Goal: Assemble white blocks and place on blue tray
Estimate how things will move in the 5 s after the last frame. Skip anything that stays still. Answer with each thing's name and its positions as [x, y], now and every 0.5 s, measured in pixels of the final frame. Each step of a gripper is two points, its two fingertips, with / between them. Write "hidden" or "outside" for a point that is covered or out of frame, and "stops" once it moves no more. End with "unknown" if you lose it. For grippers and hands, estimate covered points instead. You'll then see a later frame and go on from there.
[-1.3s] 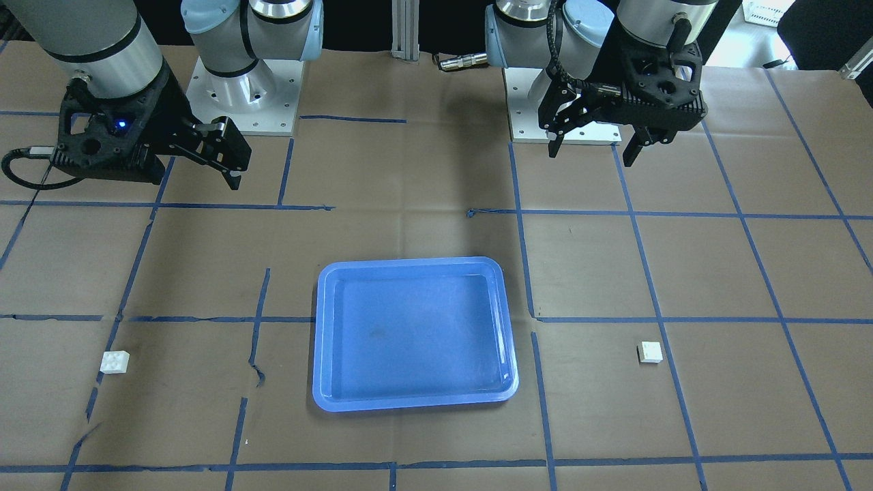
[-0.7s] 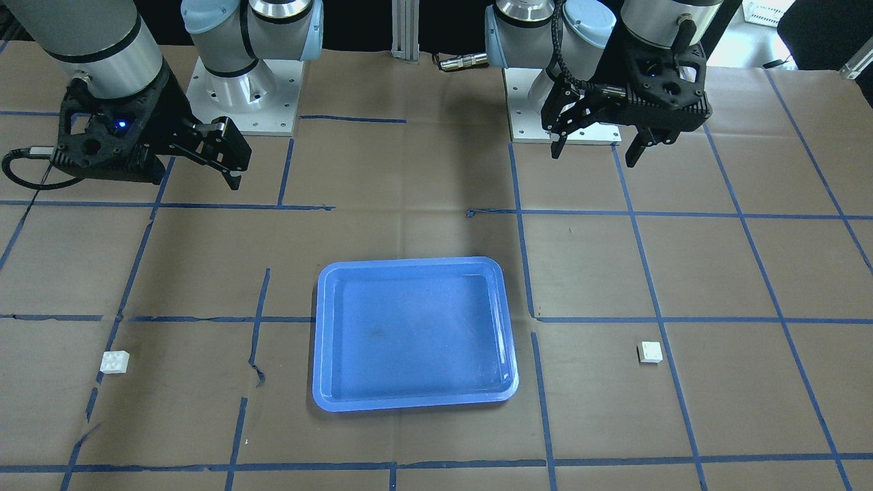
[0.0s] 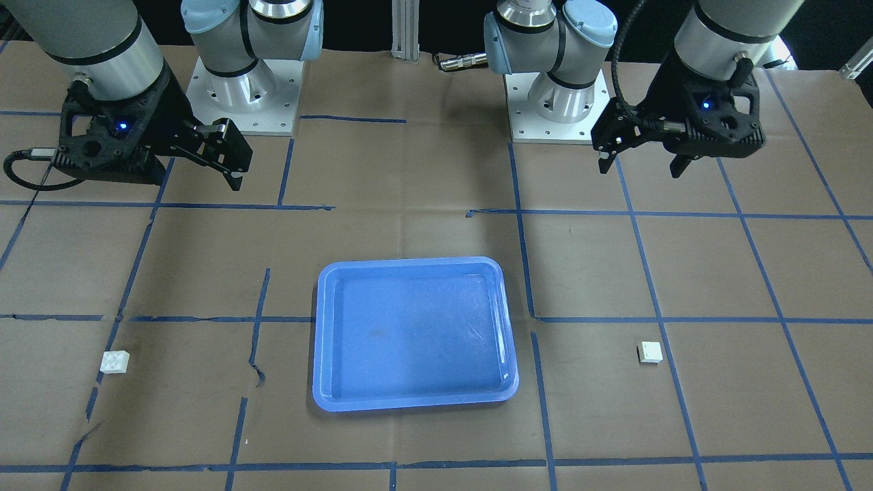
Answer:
white block: [649, 352] [649, 352] [649, 352] [649, 352] [649, 352] [649, 352] [637, 351] [623, 349] [513, 325] [453, 315] [435, 318]
robot's left gripper: [670, 173]/[605, 169] [685, 230]/[627, 228] [693, 296]/[639, 292] [688, 342]/[637, 335] [675, 350]/[629, 343] [663, 352]/[633, 347] [661, 356]/[642, 349] [614, 350]/[597, 337] [506, 328]/[498, 311] [442, 320]/[440, 303] [420, 321]/[419, 305]
robot's right gripper: [237, 186]/[167, 181] [234, 186]/[161, 191] [208, 188]/[135, 216] [133, 207]/[81, 262] [59, 260]/[31, 323] [53, 307]/[27, 367] [90, 337]/[70, 392] [115, 331]/[101, 383] [120, 328]/[107, 379] [119, 333]/[109, 377] [114, 349]/[108, 371]

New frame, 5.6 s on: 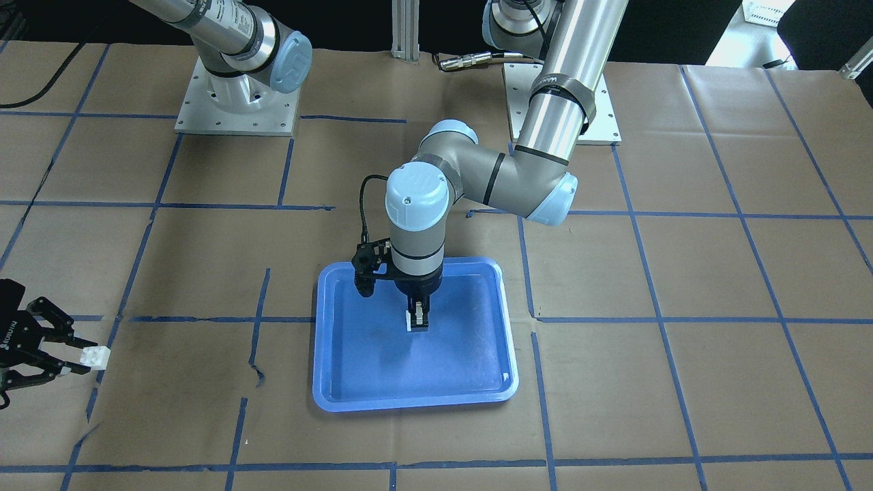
white block: [94, 357] [104, 347] [147, 338] [214, 333] [298, 334] [383, 334] [390, 330] [392, 326] [394, 322] stops
robot's left gripper: [418, 327]/[417, 307] [433, 334]/[429, 297] [482, 286]/[469, 247] [541, 223]/[504, 190] [587, 184]/[526, 162] [599, 164]/[534, 149] [611, 161]/[545, 148] stops
robot's right gripper: [97, 350]/[90, 370] [90, 337]/[82, 359] [145, 332]/[138, 354] [246, 320]/[243, 342] [339, 315]/[337, 335] [384, 324]/[382, 342] [388, 322]/[387, 340] [389, 318]/[388, 336] [395, 314]/[394, 331] stops

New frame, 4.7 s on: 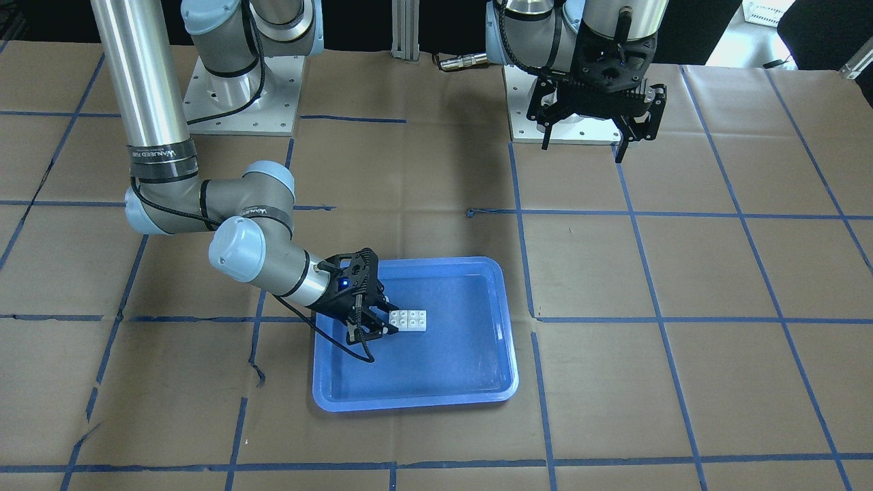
robot's left gripper: [614, 158]/[548, 146] [614, 158]/[548, 146] [614, 158]/[548, 146] [616, 158]/[549, 146] [616, 157]/[550, 144] [617, 154]/[551, 142] [618, 148]/[552, 136] [620, 148]/[554, 136] [630, 148]/[563, 140] [618, 148]/[555, 147] [621, 147]/[559, 148]
robot's right gripper: [396, 312]/[395, 330] [396, 312]/[395, 329] [396, 311]/[395, 330] [396, 309]/[395, 332] [396, 310]/[395, 333] [396, 307]/[394, 339] [392, 301]/[381, 349] [365, 289]/[338, 336] [321, 270]/[274, 309] [264, 224]/[198, 241] [242, 180]/[170, 183]

